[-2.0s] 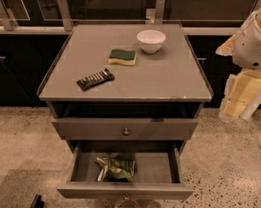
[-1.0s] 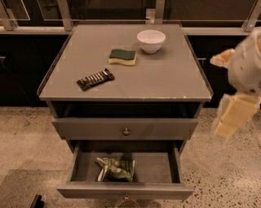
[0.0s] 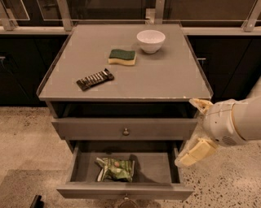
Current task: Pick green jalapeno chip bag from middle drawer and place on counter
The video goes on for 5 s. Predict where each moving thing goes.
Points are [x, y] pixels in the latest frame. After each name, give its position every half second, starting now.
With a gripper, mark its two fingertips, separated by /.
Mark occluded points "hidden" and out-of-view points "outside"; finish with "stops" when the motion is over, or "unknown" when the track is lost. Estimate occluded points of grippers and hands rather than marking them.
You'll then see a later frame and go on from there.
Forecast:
robot gripper: [190, 101]/[177, 163] [191, 123]/[173, 184] [189, 139]/[169, 195] [184, 145]/[164, 198] [172, 152]/[152, 199] [161, 157]/[142, 201] [153, 158]/[136, 202] [151, 154]/[134, 195] [146, 149]/[129, 187] [144, 148]/[127, 184] [142, 145]/[125, 180]

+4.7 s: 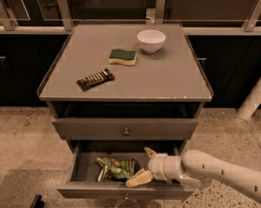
robot gripper: [145, 148]/[127, 184] [141, 144]/[124, 177] [138, 143]/[121, 174] [136, 145]/[117, 174] [134, 148]/[113, 177] [129, 152]/[114, 172] [125, 155]/[114, 168] [123, 157]/[117, 164] [124, 157]/[119, 163] [124, 159]/[119, 166] [125, 162]/[121, 170]

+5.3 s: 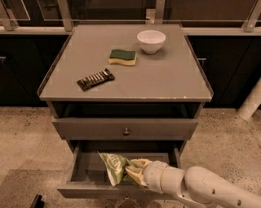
green jalapeno chip bag: [123, 170] [118, 170] [115, 162] [114, 151] [110, 146] [106, 141] [113, 114] [127, 81] [132, 70] [143, 59] [153, 55]
robot gripper: [130, 161]/[126, 168] [126, 160]/[121, 168] [123, 148]/[119, 158] [121, 135]/[117, 146] [118, 128]/[113, 140] [116, 120]/[110, 134] [121, 91]/[116, 105] [134, 60]/[129, 73] [138, 49]/[133, 63] [149, 40]/[144, 52] [159, 38]/[154, 50]

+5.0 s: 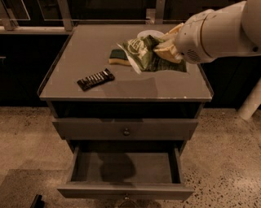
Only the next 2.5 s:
green jalapeno chip bag: [153, 55] [152, 65] [151, 74] [151, 76] [150, 77] [150, 82]
robot gripper: [159, 38]/[154, 50] [158, 50]/[153, 60] [157, 61]/[152, 69] [158, 62]/[152, 71] [158, 63]/[150, 73] [165, 53]/[145, 85]

